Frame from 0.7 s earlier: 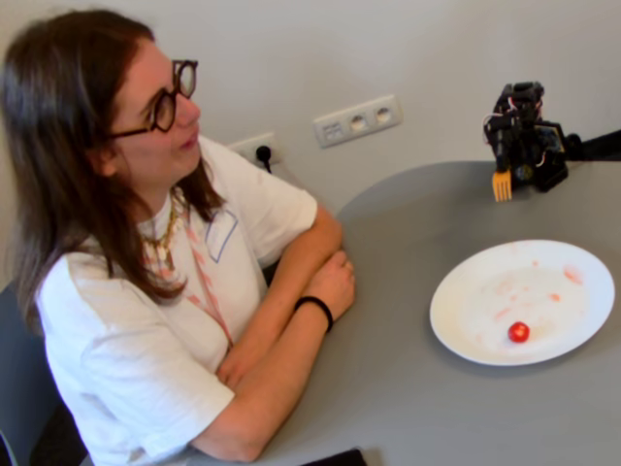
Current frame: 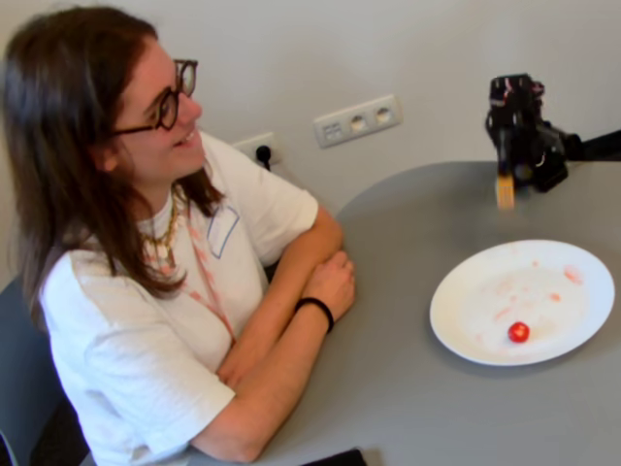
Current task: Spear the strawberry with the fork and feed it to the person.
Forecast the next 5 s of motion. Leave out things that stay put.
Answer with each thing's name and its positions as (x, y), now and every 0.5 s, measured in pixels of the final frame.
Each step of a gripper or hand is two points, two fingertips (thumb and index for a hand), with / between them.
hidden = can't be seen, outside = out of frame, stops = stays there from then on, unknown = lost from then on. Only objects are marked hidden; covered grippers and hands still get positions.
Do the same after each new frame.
small round red fruit: (519, 332) (519, 332) (519, 332) (519, 332) (523, 321) (529, 300) (471, 176) (362, 91) (268, 98) (232, 115) hidden
small wooden fork: (505, 183) (509, 227) (513, 271) (516, 296) (521, 298) (527, 280) (476, 153) (379, 73) (292, 86) (249, 108) (291, 72)
white plate: (522, 302) (522, 302) (522, 302) (522, 302) (524, 295) (526, 283) stops
black controller handle: hidden hidden hidden hidden hidden hidden hidden hidden (600, 64) (582, 51) (585, 43)
black robot gripper: (505, 177)/(506, 173) (509, 221)/(510, 217) (513, 266)/(514, 261) (515, 293)/(516, 288) (520, 296)/(521, 291) (527, 280)/(528, 275) (474, 154)/(479, 152) (375, 72)/(380, 78) (287, 84)/(289, 95) (249, 105)/(249, 116) (295, 68)/(296, 79)
hand in image, operator's on the right: outside outside outside outside outside outside outside outside (611, 72)/(605, 35) (600, 56)/(591, 20) (604, 45)/(594, 10)

